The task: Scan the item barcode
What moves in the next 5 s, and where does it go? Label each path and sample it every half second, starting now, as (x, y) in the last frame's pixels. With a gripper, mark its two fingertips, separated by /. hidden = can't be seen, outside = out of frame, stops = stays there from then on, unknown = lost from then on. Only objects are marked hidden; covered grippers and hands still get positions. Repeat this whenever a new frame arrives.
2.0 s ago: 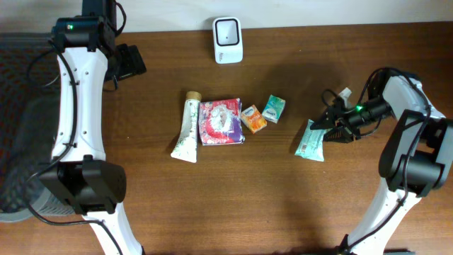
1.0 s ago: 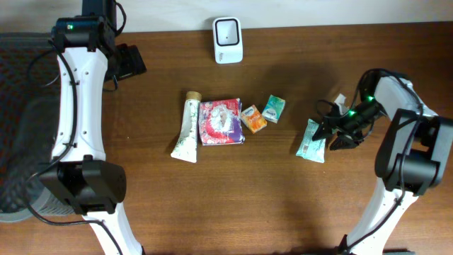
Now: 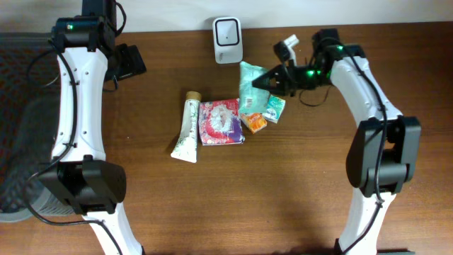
large mint-green wipes pack: (253, 88) (214, 84) (207, 82) (218, 80) (303, 110) (317, 127) (313, 135) (311, 134) (300, 84) (265, 27) (254, 20)
robot's right gripper: (254, 85)/(254, 85) (201, 80)/(201, 80) (204, 78)/(204, 78) (216, 79)/(216, 79) (303, 100)/(303, 100) (295, 130)/(307, 131) (282, 103)/(316, 107) (309, 130)/(336, 134) (308, 90)/(308, 90) (241, 1)/(243, 2) (227, 23)/(228, 23)

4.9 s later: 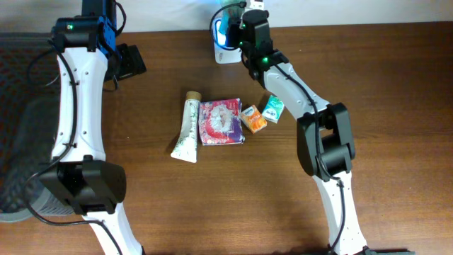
large mint-green wipes pack: (230, 16) (351, 33) hidden hidden hidden (440, 134) stops
small teal tissue pack: (273, 108) (273, 108) (273, 108) (273, 108) (273, 108) (273, 108) (273, 108) (273, 108) (269, 108) (231, 80) (222, 73)
robot's right gripper: (230, 22)/(232, 22) (352, 40)/(352, 40) (385, 83)/(403, 93) (312, 82)/(342, 98) (289, 80)/(316, 92) (272, 101)/(298, 113) (275, 99)/(295, 110) (274, 106)/(284, 113) (272, 112)/(272, 113) (231, 90)/(231, 90) (226, 75)/(226, 75)

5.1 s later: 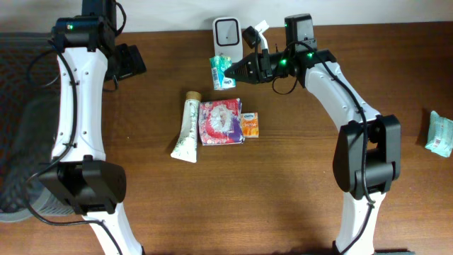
small teal tissue pack: (222, 73) (222, 73) (243, 48) (258, 30) hidden (347, 75) (415, 128) stops
small orange tissue pack: (249, 125) (249, 125) (249, 125) (249, 125) (249, 125) (249, 125) (249, 125) (249, 125) (249, 124) (247, 121) (243, 105)
robot's right gripper: (226, 75)/(226, 75) (226, 75)/(226, 75) (229, 75)/(229, 75) (243, 11)/(243, 11) (238, 27)/(238, 27) (408, 100)/(409, 100) (309, 99)/(339, 109) (242, 114)/(272, 114) (247, 124)/(260, 126) (255, 128)/(255, 128) (244, 105)/(244, 105)

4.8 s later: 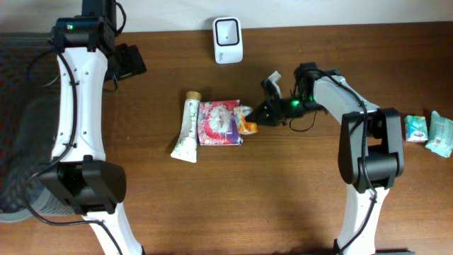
small orange tissue pack: (246, 120) (240, 82) (239, 77) (236, 73) (295, 95) (292, 94) hidden hidden (387, 90) (399, 112) (399, 112)
robot's right gripper: (248, 119)/(248, 119) (242, 82)/(242, 82) (242, 77)/(242, 77) (238, 74)/(238, 74) (301, 88)/(301, 88) (294, 88)/(294, 88) (257, 30)/(257, 30) (237, 21)/(238, 21) (407, 96)/(415, 98) (347, 74)/(390, 83) (300, 118)/(330, 128)

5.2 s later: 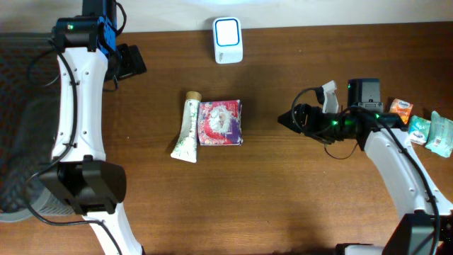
red and purple packet: (219, 123) (219, 123) (223, 123) (251, 129) (282, 139) (269, 133) (261, 125) (241, 89) (237, 76) (233, 63) (263, 83)
robot's right gripper: (280, 120)/(300, 129) (251, 110)/(275, 117) (223, 127)/(239, 131) (302, 123)/(302, 123) (229, 131)/(255, 129) (284, 128)/(299, 133) (274, 131)/(283, 134) (250, 63)/(250, 63) (248, 57)/(248, 57) (248, 59)/(248, 59) (253, 67)/(253, 67)

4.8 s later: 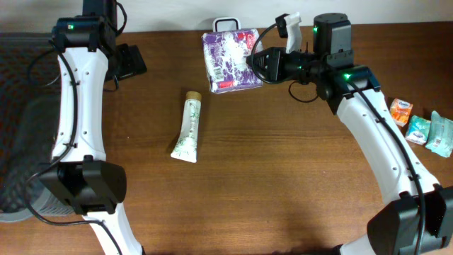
red and purple packet: (232, 60) (309, 118) (282, 132) (281, 132) (258, 56) (239, 24) (333, 40) (391, 77) (394, 79) stops
white tube with gold cap: (188, 128) (188, 128) (188, 128) (188, 128) (188, 128) (188, 128) (188, 128) (188, 128) (188, 128) (188, 128) (200, 130)
robot's left gripper: (101, 85)/(137, 72) (101, 85)/(137, 72) (101, 85)/(137, 71) (101, 85)/(137, 71) (101, 85)/(137, 71) (101, 84)/(137, 71) (101, 85)/(137, 71) (101, 85)/(137, 71) (114, 87)/(148, 71) (170, 117)/(201, 115) (193, 134)/(207, 133)
robot's right gripper: (248, 61)/(248, 61) (315, 110)/(316, 110) (241, 110)/(269, 107) (291, 131)/(307, 137) (265, 61)/(265, 61) (246, 12)/(246, 12) (304, 34)/(304, 34) (403, 55)/(417, 74) (358, 76)/(393, 94) stops

